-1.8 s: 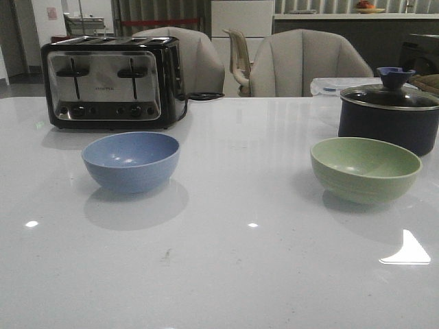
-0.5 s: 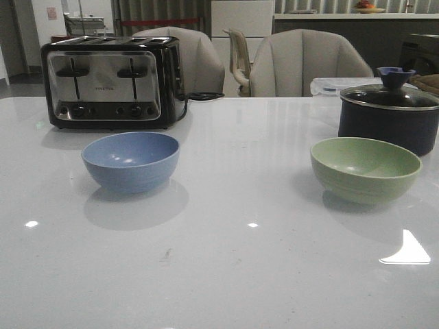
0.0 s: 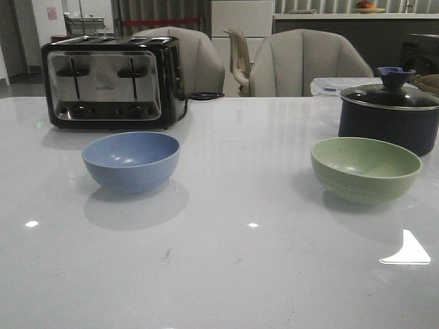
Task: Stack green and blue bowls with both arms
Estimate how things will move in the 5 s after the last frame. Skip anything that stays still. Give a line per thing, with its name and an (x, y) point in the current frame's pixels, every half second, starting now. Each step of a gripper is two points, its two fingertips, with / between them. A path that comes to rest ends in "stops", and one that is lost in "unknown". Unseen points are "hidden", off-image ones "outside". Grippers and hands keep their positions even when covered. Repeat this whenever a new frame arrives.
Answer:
green bowl: (366, 171) (366, 171) (366, 171) (366, 171) (366, 171) (367, 158) (299, 166) (261, 194) stops
robot's left gripper: outside outside outside outside outside outside outside outside outside outside outside/(30, 114)
robot's right gripper: outside outside outside (419, 129)/outside (383, 177)/(422, 179) (395, 169)/(409, 170) (321, 141)/(335, 142) (286, 192)/(301, 191) (281, 151)/(311, 151) (368, 98)/(403, 93) outside

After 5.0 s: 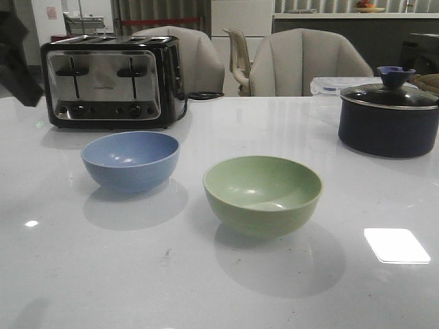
blue bowl: (131, 162) (131, 162) (131, 162) (130, 112) (234, 115) (257, 162) (262, 171) stops
robot's left gripper: outside/(33, 114) (71, 151)/(105, 153) (92, 169)/(105, 169) (96, 118)/(104, 118) (193, 109)/(202, 110) (226, 156)/(239, 158) (210, 113)/(246, 116) (98, 39)/(138, 42) outside outside outside

